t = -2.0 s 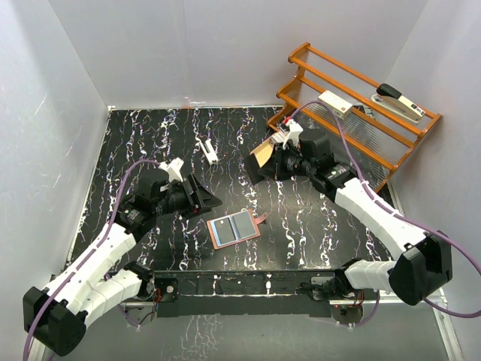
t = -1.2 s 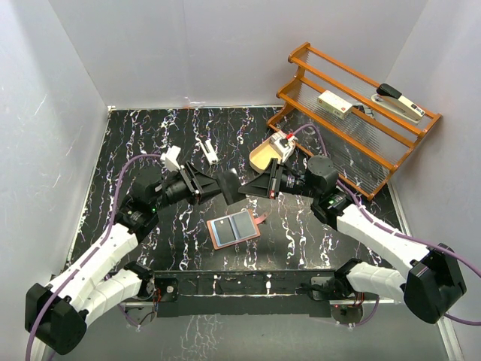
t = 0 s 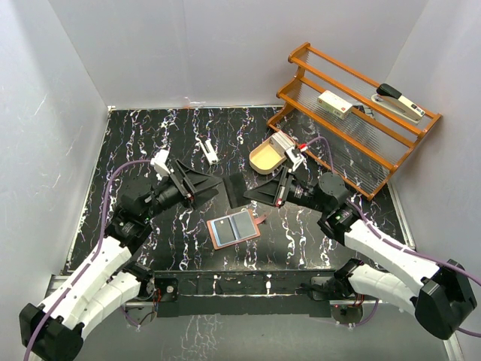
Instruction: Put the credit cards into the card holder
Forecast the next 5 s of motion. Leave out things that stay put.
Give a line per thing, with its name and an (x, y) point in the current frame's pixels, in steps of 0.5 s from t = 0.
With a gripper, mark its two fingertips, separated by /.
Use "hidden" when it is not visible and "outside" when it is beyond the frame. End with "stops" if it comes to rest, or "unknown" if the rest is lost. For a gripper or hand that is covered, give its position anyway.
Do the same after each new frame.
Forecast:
black credit card: (237, 190) (233, 196) (230, 204) (227, 219) (226, 229) (226, 230) (227, 230) stops
robot's left gripper: (218, 190)/(221, 178) (221, 188)/(221, 184) (221, 193)/(221, 192) (219, 205)/(219, 204) (221, 218)/(222, 217) (221, 219)/(222, 219) (223, 219)/(223, 218) stops
robot's right gripper: (244, 192)/(244, 193) (239, 198)/(239, 198) (236, 197)/(240, 198) (251, 204)/(262, 203) (260, 212)/(270, 210) (263, 211)/(266, 211) (265, 216)/(267, 216) (266, 218)/(268, 218) (267, 219)/(269, 219) (264, 215)/(270, 214) (251, 215)/(258, 214)

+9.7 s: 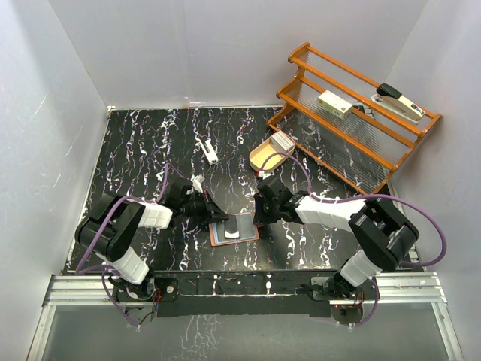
black credit card: (232, 226) (232, 226) (233, 226) (236, 226) (240, 226) (241, 226) (240, 226) (243, 227) hidden hidden hidden
brown leather card holder: (234, 229) (232, 228) (232, 228) (232, 228) (232, 228) (231, 228) (230, 229) (232, 229) (236, 228) (240, 227) (244, 226)
robot's left gripper: (227, 217)/(228, 217) (225, 216)/(230, 212) (219, 218)/(228, 212) (224, 224)/(233, 216) (232, 224)/(240, 218) (230, 221)/(240, 214) (202, 225)/(218, 217) (206, 229)/(221, 219) (224, 218)/(232, 209) (237, 221)/(241, 218) (237, 224)/(241, 221)
robot's right gripper: (254, 222)/(256, 221) (254, 223)/(259, 222) (256, 217)/(267, 214) (259, 220)/(263, 219) (258, 224)/(260, 224) (256, 223)/(258, 223) (256, 225)/(258, 225) (255, 225)/(257, 225) (251, 226)/(253, 226) (253, 224)/(256, 224) (254, 220)/(262, 219)

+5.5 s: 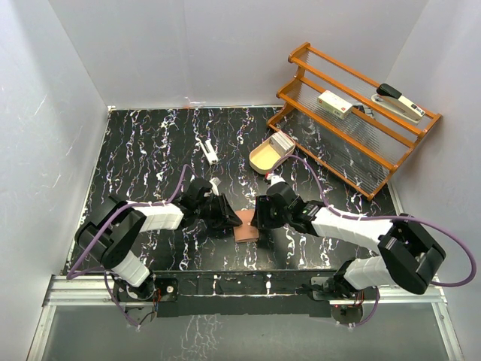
robot's right gripper: (252, 223)/(262, 222) (247, 223)/(256, 222) (248, 224)/(253, 223) (254, 221)/(259, 220) (251, 223)/(255, 222) (249, 223)/(253, 223) (252, 220)/(254, 219) (249, 221)/(252, 220) stops

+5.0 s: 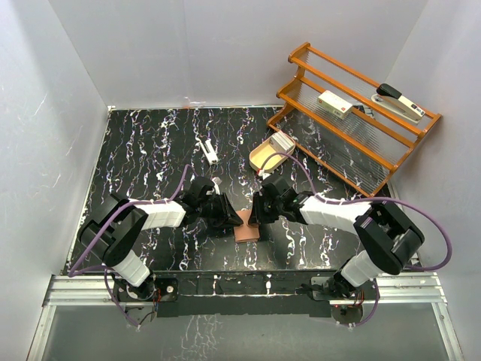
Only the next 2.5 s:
robot's left gripper: (239, 224)/(242, 222) (239, 224)/(243, 222) (239, 224)/(241, 222) (226, 220)/(234, 216) (206, 193)/(229, 187) (180, 183)/(205, 181)
robot's right gripper: (249, 222)/(251, 222) (249, 223)/(251, 223) (249, 225)/(251, 224) (246, 221)/(252, 220) (245, 191)/(272, 186) (267, 172)/(295, 170)

